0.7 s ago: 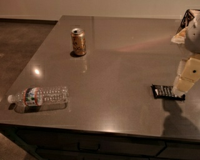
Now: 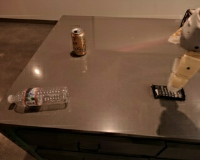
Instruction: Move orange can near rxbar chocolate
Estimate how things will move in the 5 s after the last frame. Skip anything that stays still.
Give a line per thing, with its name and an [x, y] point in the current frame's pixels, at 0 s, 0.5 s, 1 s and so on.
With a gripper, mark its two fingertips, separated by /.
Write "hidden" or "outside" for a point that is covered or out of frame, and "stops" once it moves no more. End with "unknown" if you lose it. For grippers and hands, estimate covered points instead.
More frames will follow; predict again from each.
robot gripper: [171, 89]/[169, 41] [152, 78]/[156, 36] [133, 68]/[142, 31] [116, 60]/[129, 28] [99, 53]/[115, 24] [90, 51]/[106, 23] [81, 50]/[97, 22] [74, 48]/[91, 21] [70, 48]/[85, 23] [70, 47]/[83, 27] [74, 45]/[85, 30]

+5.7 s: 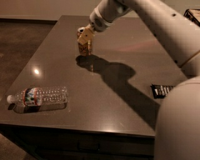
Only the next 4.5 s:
orange can: [85, 42] [96, 45] [108, 50] [116, 54] [126, 57] [134, 60] [142, 63] [150, 63] stops
robot gripper: [80, 42]/[87, 33] [92, 46]/[98, 36] [104, 51]/[109, 40] [113, 56]/[117, 45] [123, 59]/[127, 48] [132, 62]/[135, 50] [140, 64]/[143, 53] [147, 64]/[150, 53] [147, 67]/[157, 49] [145, 69]/[161, 45]

